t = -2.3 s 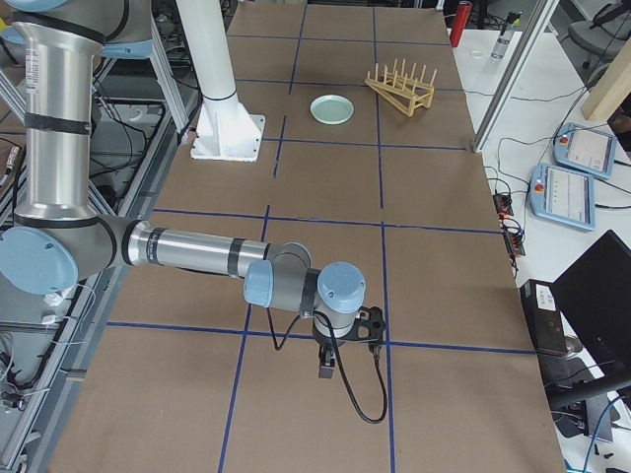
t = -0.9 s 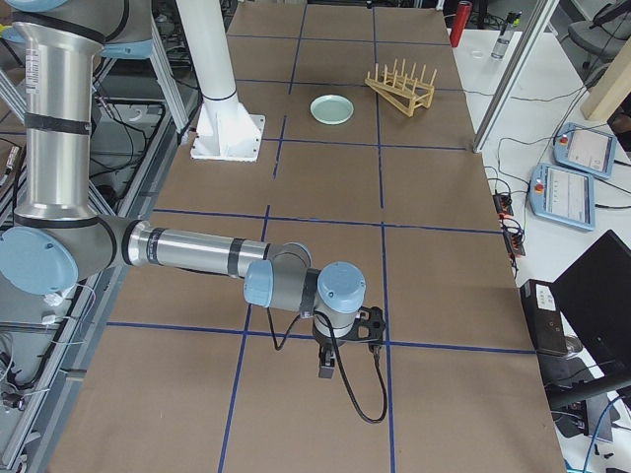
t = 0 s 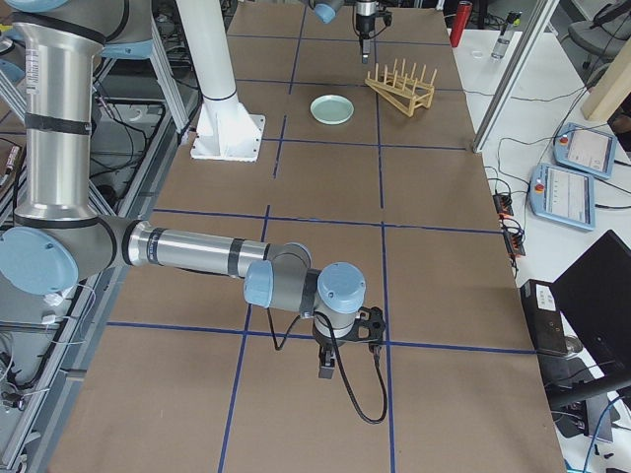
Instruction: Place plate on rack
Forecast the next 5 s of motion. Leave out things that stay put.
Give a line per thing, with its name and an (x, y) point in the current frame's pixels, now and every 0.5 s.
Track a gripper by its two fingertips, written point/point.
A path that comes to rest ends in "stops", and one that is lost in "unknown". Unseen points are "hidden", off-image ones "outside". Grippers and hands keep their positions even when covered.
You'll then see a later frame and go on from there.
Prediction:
pale green plate: (332, 109) (332, 109) (332, 109) (332, 109) (332, 110) (330, 110) (351, 93) (376, 73) (397, 56) (417, 41) (421, 43)
robot's left gripper: (359, 64)/(361, 72) (345, 97)/(352, 109) (339, 112)/(346, 126) (337, 120)/(341, 129) (337, 125)/(338, 127) (336, 124)/(337, 125) (354, 102)/(354, 102) (382, 67)/(382, 67) (405, 36)/(405, 36) (424, 24)/(424, 23) (432, 25)/(432, 24)

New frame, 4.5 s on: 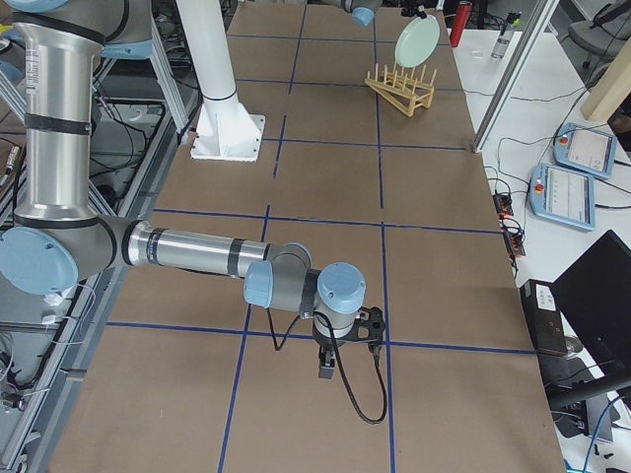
pale green plate: (417, 41) (421, 43) (424, 44) (425, 48) (424, 55) (423, 62) (423, 67) (422, 70) stops
robot's left gripper: (422, 25)/(423, 24) (432, 24)/(432, 24) (432, 30)/(432, 30) (435, 34)/(435, 33) (435, 39)/(435, 38) (432, 47)/(433, 46) (427, 60)/(427, 60) (426, 62)/(426, 62) (421, 64)/(429, 55) (401, 57)/(410, 55) (387, 34)/(388, 41)

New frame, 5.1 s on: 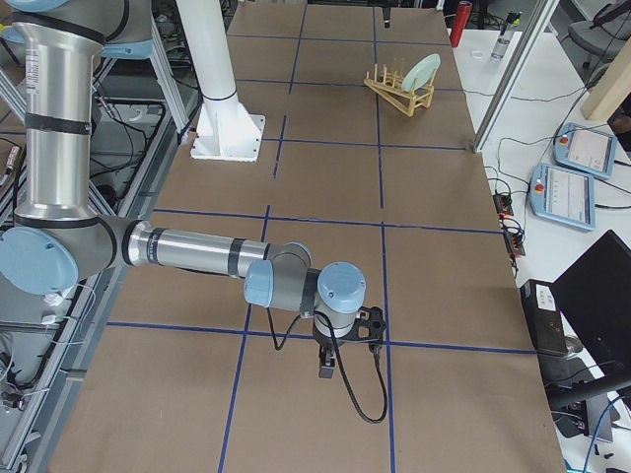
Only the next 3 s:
robot's left gripper: (386, 24)/(385, 33) outside/(370, 5) outside/(359, 7) outside/(357, 1) stops

